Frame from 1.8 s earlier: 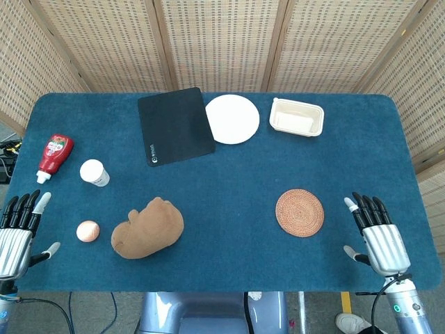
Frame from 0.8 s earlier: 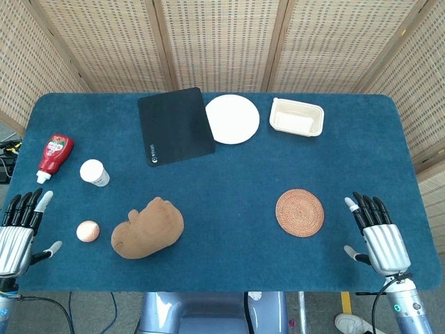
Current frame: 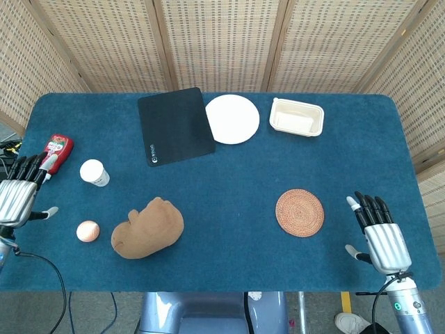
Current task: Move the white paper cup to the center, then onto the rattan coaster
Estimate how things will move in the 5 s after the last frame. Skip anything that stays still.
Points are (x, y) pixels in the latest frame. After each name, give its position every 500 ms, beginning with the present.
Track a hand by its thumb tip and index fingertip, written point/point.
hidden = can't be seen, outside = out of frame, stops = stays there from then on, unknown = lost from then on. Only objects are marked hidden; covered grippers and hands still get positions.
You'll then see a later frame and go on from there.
white paper cup: (95, 173) (95, 173) (95, 173) (95, 173) (97, 171) (96, 174) (103, 163) (151, 144) (207, 154) (225, 164) (235, 173)
left robot hand: (56, 209)/(56, 156) (72, 190)/(81, 140) (79, 187)/(90, 141) (84, 189)/(95, 146) (94, 181)/(104, 154) (92, 181)/(98, 159) (97, 171)/(104, 148) (144, 152)/(155, 128) (200, 162)/(213, 141) (217, 171)/(232, 149) (227, 182)/(244, 161)
right robot hand: (347, 246)/(348, 198) (349, 245)/(351, 196) (352, 242)/(356, 194) (355, 241)/(359, 193) (355, 241)/(361, 192) (355, 241)/(361, 192) (356, 241)/(362, 191) (364, 238)/(374, 189) (372, 236)/(387, 187) (376, 235)/(393, 187) (378, 235)/(394, 186)

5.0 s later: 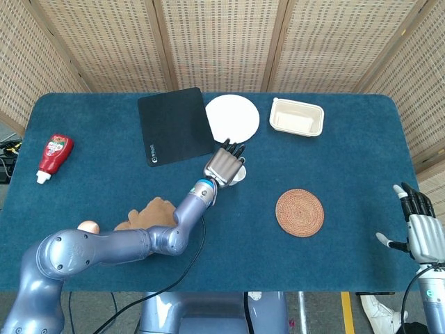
white paper cup: (235, 173) (231, 180) (229, 178) (229, 178) (229, 178) (229, 178) (229, 178) (229, 178) (229, 178) (229, 179) (232, 182)
left robot hand: (227, 182)/(244, 161) (224, 188)/(243, 165) (219, 187)/(246, 148) (174, 178)/(193, 129) (117, 194)/(123, 142) (88, 213)/(85, 163) (76, 223)/(69, 175) (73, 221)/(65, 172) (73, 220)/(66, 171) (75, 220)/(69, 170) (76, 220)/(70, 170)
right robot hand: (378, 235)/(394, 186) (378, 234)/(396, 186) (377, 233)/(394, 185) (370, 235)/(385, 187) (364, 237)/(376, 188) (343, 226)/(346, 177) (306, 208)/(296, 161) (249, 199)/(228, 160) (233, 194)/(212, 161) (235, 192)/(216, 161) (239, 194)/(223, 167)

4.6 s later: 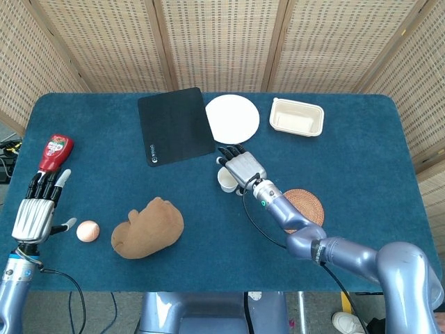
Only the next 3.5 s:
white paper cup: (229, 179) (233, 183) (250, 179) (271, 180) (298, 193) (304, 204) stops
right robot hand: (236, 192)/(218, 161) (239, 194)/(224, 168) (256, 191)/(242, 164) (278, 191)/(264, 164) (307, 204)/(293, 176) (312, 214)/(298, 187) (314, 218)/(299, 185) (314, 217)/(298, 179)

